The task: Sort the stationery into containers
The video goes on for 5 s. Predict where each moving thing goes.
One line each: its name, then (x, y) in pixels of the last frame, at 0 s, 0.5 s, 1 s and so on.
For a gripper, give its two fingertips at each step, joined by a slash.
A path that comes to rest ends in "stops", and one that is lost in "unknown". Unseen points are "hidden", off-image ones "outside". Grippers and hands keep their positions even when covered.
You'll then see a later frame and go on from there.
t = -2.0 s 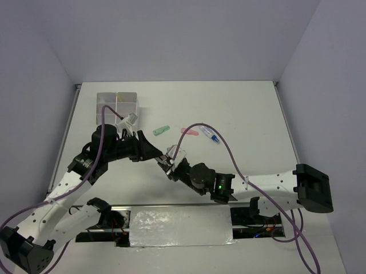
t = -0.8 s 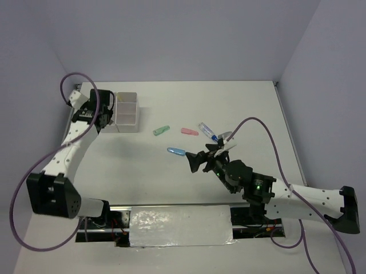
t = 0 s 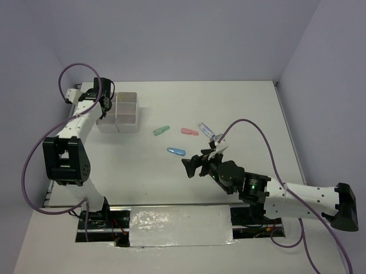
blue translucent stationery piece: (176, 151) (176, 151) (176, 151) (176, 151) hidden hidden (174, 153) (171, 155) (157, 155) (155, 145) (154, 136)
robot's left gripper: (95, 115)/(97, 109) (98, 119)/(100, 114) (99, 125)/(103, 112) (93, 109)/(105, 93) (107, 136)/(125, 133) (114, 145)/(130, 143) (114, 143)/(130, 142) (135, 152)/(146, 147) (150, 147)/(158, 142) (157, 146)/(159, 144) (156, 139)/(158, 138)
robot's right gripper: (182, 159)/(201, 150) (182, 159)/(200, 151) (182, 159)/(200, 150) (171, 159)/(187, 148) (172, 169)/(182, 154) (174, 162)/(184, 149) (175, 157)/(177, 153) (172, 159)/(175, 156) (158, 161)/(161, 158) (156, 153)/(161, 150) (153, 157)/(169, 145)

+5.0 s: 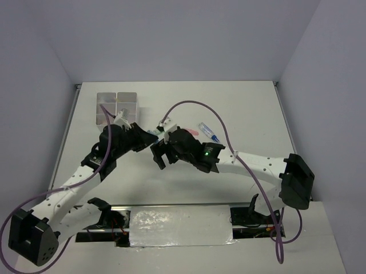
blue translucent stationery piece: (154, 135) (131, 116) hidden hidden hidden hidden hidden hidden hidden hidden hidden
pink translucent stationery piece: (189, 132) (189, 132) (189, 132) (189, 132) hidden (189, 132) (189, 134) (189, 147) (167, 145) (163, 139) (158, 134)
robot's left gripper: (154, 137)/(156, 136) (121, 110)/(124, 108) (116, 104)/(118, 102) (115, 109)/(123, 100) (111, 98)/(126, 85) (119, 127)/(138, 125) (120, 140)/(138, 140) (124, 141)/(141, 137) (151, 137)/(163, 132) (157, 137)/(164, 133) (158, 128)/(159, 128)
robot's right gripper: (155, 158)/(170, 146) (178, 152)/(196, 142) (183, 154)/(201, 143) (185, 155)/(201, 144) (186, 143)/(202, 134) (184, 132)/(194, 122) (188, 137)/(192, 132) (189, 149)/(192, 147) (162, 152)/(166, 150) (161, 144)/(165, 142) (158, 139)/(175, 134)

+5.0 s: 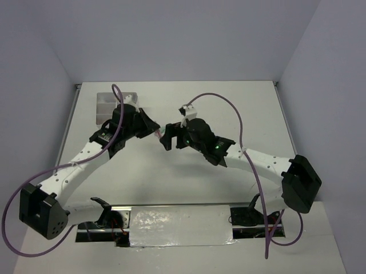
pink translucent stationery piece: (158, 134) (122, 114) hidden hidden hidden hidden hidden hidden hidden hidden hidden
green translucent stationery piece: (161, 131) (161, 131) (161, 131) (161, 131) (161, 131) (161, 131) (162, 131) (163, 131) (158, 134) (155, 140) hidden
robot's left gripper: (156, 126)/(157, 125) (115, 108)/(116, 107) (115, 101)/(117, 99) (113, 105)/(121, 96) (107, 111)/(124, 101) (117, 137)/(135, 135) (117, 141)/(135, 140) stops
robot's right gripper: (161, 139)/(178, 134) (180, 140)/(197, 136) (181, 148)/(197, 142) (177, 148)/(193, 142) (161, 135)/(173, 124) (164, 142)/(167, 127) (163, 134)/(166, 119) (163, 136)/(165, 122) (163, 136)/(164, 129) (160, 152)/(163, 139) (154, 148)/(156, 139)

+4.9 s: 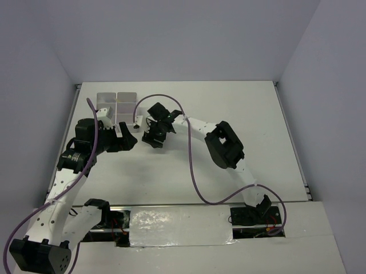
green translucent stationery piece: hidden (153, 144) (160, 158) (154, 160) (151, 153) (147, 144) (129, 120) hidden hidden hidden hidden
robot's left gripper: (118, 140)/(136, 140) (118, 140)/(135, 139) (125, 149)/(139, 143) (137, 156)/(148, 148) (145, 153)/(152, 148) (145, 141)/(148, 140) (117, 111)/(120, 109) (115, 104)/(117, 102) (112, 107)/(123, 97) (114, 105)/(130, 94) (122, 141)/(140, 139)
robot's right gripper: (154, 148)/(156, 136) (156, 148)/(156, 146) (162, 161)/(164, 158) (159, 165)/(162, 162) (150, 158)/(153, 155) (147, 159)/(160, 148) (168, 147)/(184, 139) (174, 153)/(189, 143) (174, 152)/(189, 142) (195, 135)/(211, 130) (205, 135)/(217, 132)

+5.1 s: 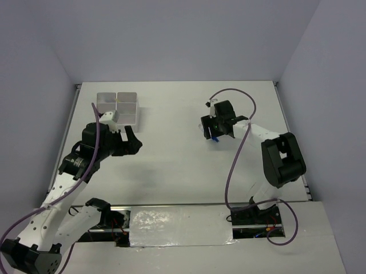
clear bottle with blue cap: (209, 133) (209, 133) (202, 140) (183, 155) (180, 157) (182, 156) (176, 148) (171, 144) (169, 142) (169, 142) (168, 116)
robot's left gripper: (123, 144)/(141, 143) (129, 147)/(145, 149) (131, 145)/(148, 147) (155, 134)/(167, 142) (175, 155)/(178, 167) (178, 157)/(179, 162) (173, 150)/(174, 156) (168, 145)/(167, 152) (171, 144)/(169, 152) (171, 144)/(170, 150) (128, 131)/(145, 124)
robot's right gripper: (205, 135)/(216, 132) (209, 137)/(214, 135) (206, 143)/(211, 141) (187, 161)/(189, 155) (184, 163)/(184, 156) (184, 162)/(185, 155) (186, 151)/(195, 133) (188, 148)/(188, 136) (181, 138)/(181, 130) (174, 136)/(175, 132) (170, 109)/(173, 107)

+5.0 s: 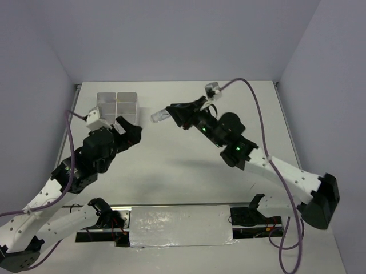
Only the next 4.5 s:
clear bottle with blue cap: (168, 112) (129, 111) (125, 114) (125, 114) (127, 115) (125, 119) stops
robot's left gripper: (122, 135)/(139, 127) (71, 156)/(92, 143) (77, 153)/(100, 144) (84, 150)/(107, 143) (86, 149)/(109, 143) (87, 149)/(110, 143) (85, 150)/(107, 143) (85, 140)/(108, 133) (75, 152)/(97, 143) (79, 153)/(101, 144)
robot's right gripper: (166, 107)/(170, 105) (126, 106)/(130, 104) (119, 107)/(123, 104) (121, 109)/(124, 106) (124, 112)/(128, 110) (121, 116)/(131, 109) (127, 108)/(139, 98) (203, 113)/(225, 105) (258, 146)/(278, 143) (258, 153)/(279, 152)

